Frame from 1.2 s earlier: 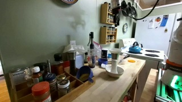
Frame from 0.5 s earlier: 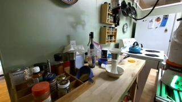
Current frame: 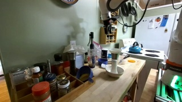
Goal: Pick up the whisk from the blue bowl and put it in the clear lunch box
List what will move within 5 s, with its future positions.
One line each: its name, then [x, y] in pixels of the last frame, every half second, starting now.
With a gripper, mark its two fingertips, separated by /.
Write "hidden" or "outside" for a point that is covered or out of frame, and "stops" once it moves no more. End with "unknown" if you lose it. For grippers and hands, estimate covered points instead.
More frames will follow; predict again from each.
small metal whisk: [104, 60] [104, 60] [104, 60] [104, 60] [104, 60] [104, 60] [104, 60] [103, 60] [102, 60] [108, 58] [114, 55]
gripper: [111, 34]/[108, 37] [109, 38]/[107, 41] [106, 40]/[103, 42] [109, 50]/[107, 51] [108, 50]/[106, 52] [106, 55]/[105, 57] [104, 57]/[103, 58] [103, 59]/[102, 60] [103, 59]/[103, 59] [103, 54]/[102, 54] [110, 50]/[110, 50]

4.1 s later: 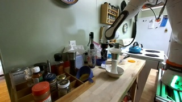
small metal whisk: [102, 60] [109, 57] [115, 55] [122, 53] [125, 53] [126, 54] [125, 55] [124, 56] [123, 57] [122, 58] [122, 59]
gripper: [103, 58]/[102, 59] [103, 53]/[103, 53] [112, 50]/[112, 50] [125, 51]/[125, 51] [126, 52]/[126, 52] [131, 51]/[131, 51] [129, 53]/[129, 53] [126, 53]/[126, 53] [126, 54]/[126, 54] [125, 53]/[127, 54] [123, 48]/[126, 48]

